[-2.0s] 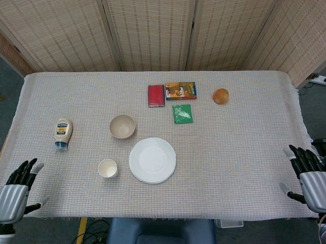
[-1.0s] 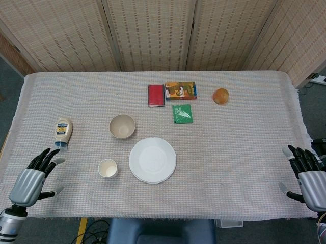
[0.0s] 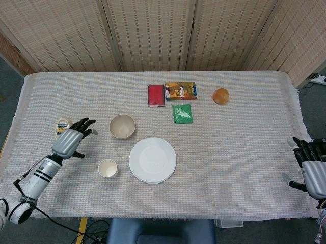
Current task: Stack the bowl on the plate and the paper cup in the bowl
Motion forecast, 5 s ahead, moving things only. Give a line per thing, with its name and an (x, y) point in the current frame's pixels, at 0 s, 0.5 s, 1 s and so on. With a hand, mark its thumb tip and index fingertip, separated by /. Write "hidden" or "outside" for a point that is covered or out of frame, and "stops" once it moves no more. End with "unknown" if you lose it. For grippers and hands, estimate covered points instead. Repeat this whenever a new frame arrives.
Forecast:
beige bowl: (122, 127) (122, 127) (122, 127) (122, 127) (121, 127) (119, 126) (127, 135) (141, 147) (150, 154) (148, 156) (146, 157)
left robot hand: (91, 154)/(97, 134) (103, 146)/(109, 129) (113, 143)/(119, 130) (117, 142)/(120, 133) (119, 142)/(120, 135) (118, 142)/(120, 136) (126, 150)/(127, 145) (139, 162)/(140, 156) (146, 168)/(148, 163) (146, 171)/(147, 165) (144, 172)/(146, 166)
right robot hand: (283, 174)/(288, 140) (287, 170)/(293, 137) (291, 169)/(299, 136) (295, 168)/(305, 134) (296, 167)/(306, 134) (293, 168)/(303, 135) (295, 169)/(304, 134) (303, 168)/(315, 131) (307, 169)/(321, 132) (310, 171)/(324, 134) (310, 171)/(325, 134)

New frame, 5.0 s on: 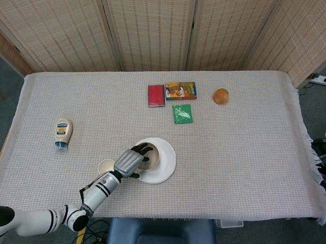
white paper cup: (108, 169) (108, 169) (108, 169) hidden (108, 169) (108, 169) (108, 170) (109, 166) (116, 154) (130, 152) (140, 154)
left robot hand: (144, 172)/(146, 166) (146, 178)/(149, 166) (143, 177)/(149, 161) (125, 178)/(132, 153) (110, 182)/(117, 159) (107, 181)/(114, 162) (103, 180)/(113, 163) (103, 175)/(112, 158) (111, 163)/(119, 145) (125, 161)/(134, 143) (133, 163)/(144, 145)
right robot hand: (310, 171)/(325, 134) (311, 171)/(325, 134) (310, 171)/(324, 134) (307, 172)/(321, 134) (306, 173)/(319, 135) (306, 173)/(319, 135) (305, 173)/(318, 136) (305, 173)/(318, 135) (305, 172)/(318, 135) (307, 170)/(320, 134) (312, 171)/(325, 135)

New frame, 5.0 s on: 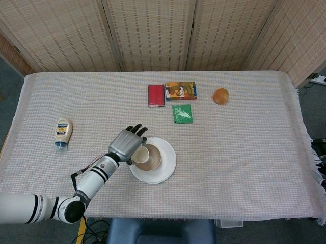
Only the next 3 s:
white paper cup: (140, 154) (144, 155) (146, 156) stops
left robot hand: (133, 163)/(144, 145) (137, 164)/(148, 147) (140, 165)/(151, 148) (142, 166)/(155, 148) (136, 162)/(148, 139) (94, 161)/(98, 132) (63, 174)/(61, 144)
right robot hand: (312, 171)/(325, 135) (313, 171)/(325, 136) (314, 171)/(325, 137) (314, 171)/(325, 137) (313, 172)/(325, 137) (304, 174)/(314, 137) (293, 176)/(301, 140)

